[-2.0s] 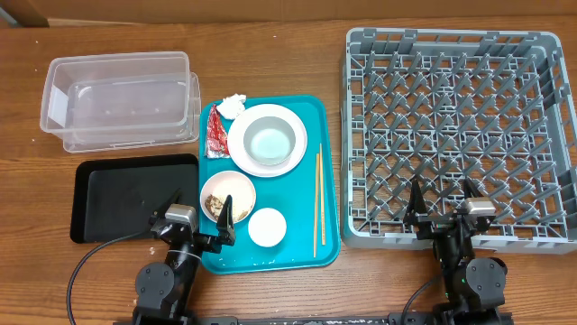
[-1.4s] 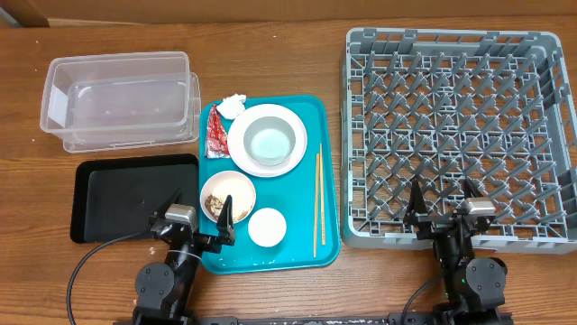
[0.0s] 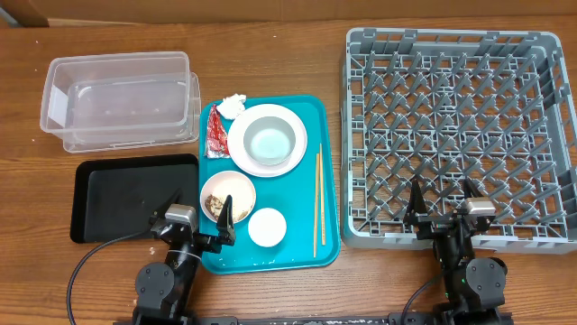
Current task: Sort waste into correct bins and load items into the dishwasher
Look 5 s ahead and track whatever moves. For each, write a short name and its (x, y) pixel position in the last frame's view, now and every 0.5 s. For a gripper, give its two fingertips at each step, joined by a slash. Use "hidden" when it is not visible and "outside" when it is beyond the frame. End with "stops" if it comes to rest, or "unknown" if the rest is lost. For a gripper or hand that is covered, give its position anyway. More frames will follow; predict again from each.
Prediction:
white cup: (267, 227) (267, 227) (267, 227) (267, 227) (267, 227) (267, 227) (267, 227) (267, 227) (271, 213) (284, 152) (310, 145)
robot's left gripper: (183, 189)/(229, 197) (183, 189)/(229, 197) (183, 189)/(229, 197) (195, 179)/(239, 197) (174, 156)/(228, 174) (229, 132)/(270, 157) (244, 201)/(273, 205) (238, 214)/(266, 216) (252, 225)/(252, 225) (264, 155)/(264, 155) (286, 143)/(286, 143)
robot's right gripper: (416, 181)/(464, 180) (416, 181)/(464, 180) (416, 181)/(464, 180) (407, 182)/(456, 173) (419, 177)/(470, 167) (395, 147)/(441, 142) (383, 143)/(425, 139) (380, 143)/(421, 143) (377, 144)/(418, 145) (368, 137)/(402, 133) (350, 153)/(366, 132)

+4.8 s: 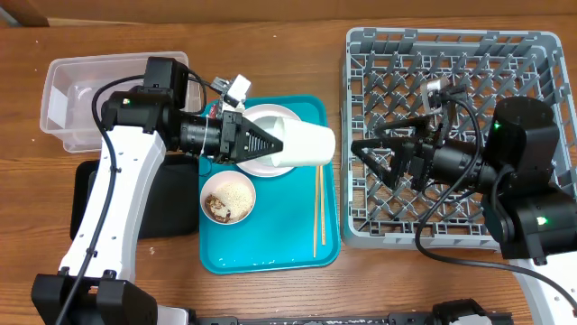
white cup: (304, 143) (320, 149) (320, 150) (321, 151) (331, 152) (368, 150) (408, 163) (399, 181) stops
robot's left gripper: (281, 145)/(281, 145) (299, 149)/(299, 149) (302, 149)/(302, 149) (307, 149)/(307, 149) (307, 147)/(306, 147) (299, 146)/(305, 144) (281, 144)/(300, 142) (257, 140)/(288, 142) (198, 131)/(241, 127) (120, 158)/(184, 145) (123, 161)/(186, 147)
robot's right gripper: (353, 146)/(374, 129) (332, 162)/(345, 137) (321, 161)/(330, 142) (319, 166)/(328, 144) (318, 167)/(326, 148) (371, 151)/(391, 144) (405, 168)/(432, 178) (389, 175)/(427, 191) (301, 148)/(336, 141) (277, 135)/(303, 137) (291, 146)/(292, 146)

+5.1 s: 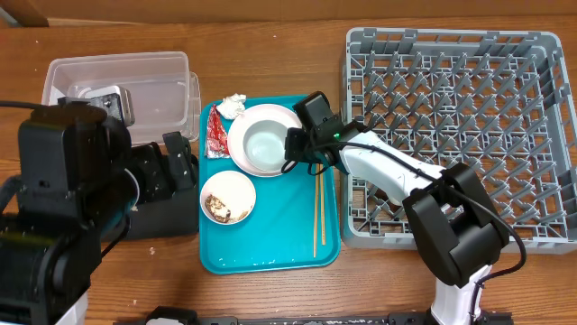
pale grey bowl: (268, 145) (345, 84) (491, 79) hidden (513, 108) (523, 108) (520, 113) (503, 111) (479, 110) (451, 122) (436, 130)
robot's left gripper: (125, 159)/(188, 145) (136, 149)/(197, 135) (132, 163)/(193, 149) (67, 228)/(135, 200) stops
robot's right gripper: (294, 148)/(294, 148) (386, 94)/(387, 94) (519, 110)/(519, 110) (538, 130)/(538, 130) (531, 128)/(532, 128) (531, 121)/(532, 121) (527, 126)/(527, 126) (508, 122)/(508, 122) (480, 118)/(481, 118) (441, 120)/(455, 121) (329, 99)/(346, 99)

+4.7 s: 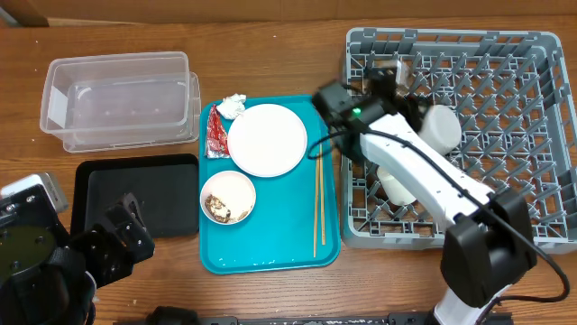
pale pink plate: (267, 140) (267, 140) (267, 140) (268, 142) (293, 137) (377, 117) (462, 97) (527, 83) (516, 93) (506, 103) (499, 109)
robot's right gripper: (414, 104)/(429, 105) (300, 110)/(317, 111) (300, 135)/(315, 138) (303, 148)/(306, 149) (321, 130)/(321, 130) (451, 89)/(451, 89) (545, 105)/(545, 105) (547, 125)/(547, 125) (512, 119)/(515, 120) (405, 80)/(435, 87) (268, 154)/(294, 153)

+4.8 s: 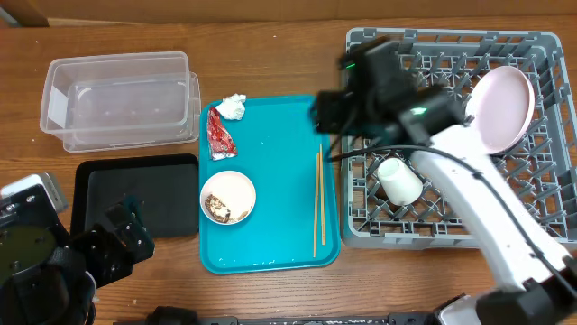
small pink bowl with food scraps: (227, 197) (227, 197) (227, 197) (250, 181) (276, 153) (309, 120) (299, 131) (282, 147) (264, 163) (262, 170) (261, 172)
robot's left gripper: (67, 227)/(135, 198) (67, 227)/(135, 198) (67, 227)/(135, 198) (67, 227)/(135, 198) (67, 227)/(135, 198) (67, 227)/(135, 198) (67, 227)/(134, 198) (66, 227)/(134, 198) (66, 227)/(134, 198) (69, 218)/(136, 190) (126, 180)/(186, 160)
robot's right gripper: (304, 119)/(331, 121) (254, 179)/(279, 175) (250, 197)/(265, 194) (262, 198)/(262, 198) (308, 148)/(308, 148) (343, 116)/(343, 116) (330, 129)/(330, 129) (301, 148)/(302, 148) (290, 170)/(291, 170) (273, 174)/(290, 175) (298, 168)/(319, 167)

